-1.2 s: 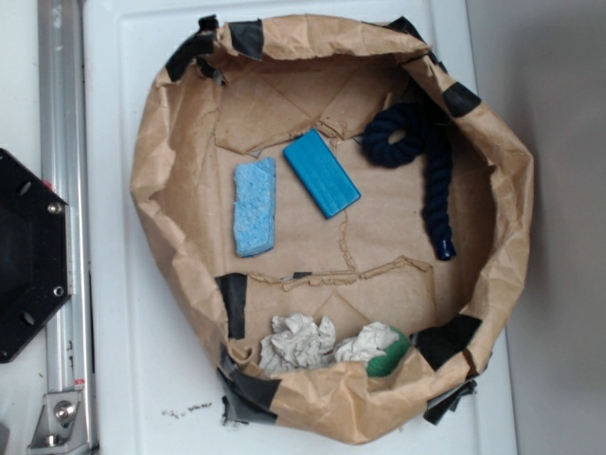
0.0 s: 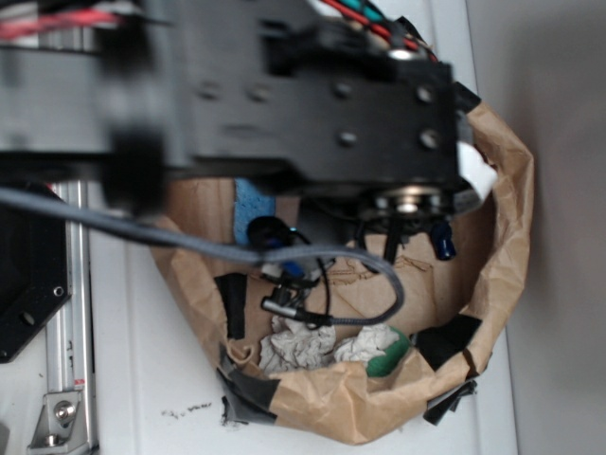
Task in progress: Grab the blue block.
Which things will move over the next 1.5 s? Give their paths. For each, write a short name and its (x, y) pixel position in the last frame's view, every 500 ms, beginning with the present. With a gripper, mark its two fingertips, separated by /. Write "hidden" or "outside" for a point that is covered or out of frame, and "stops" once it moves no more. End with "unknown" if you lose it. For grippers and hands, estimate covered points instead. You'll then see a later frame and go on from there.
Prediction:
light blue sponge: (255, 207) (250, 207) (244, 208) (243, 209)
robot's right gripper: (324, 161)/(293, 262) (346, 180)/(302, 255) (343, 136)/(308, 209) (342, 129)/(325, 189)

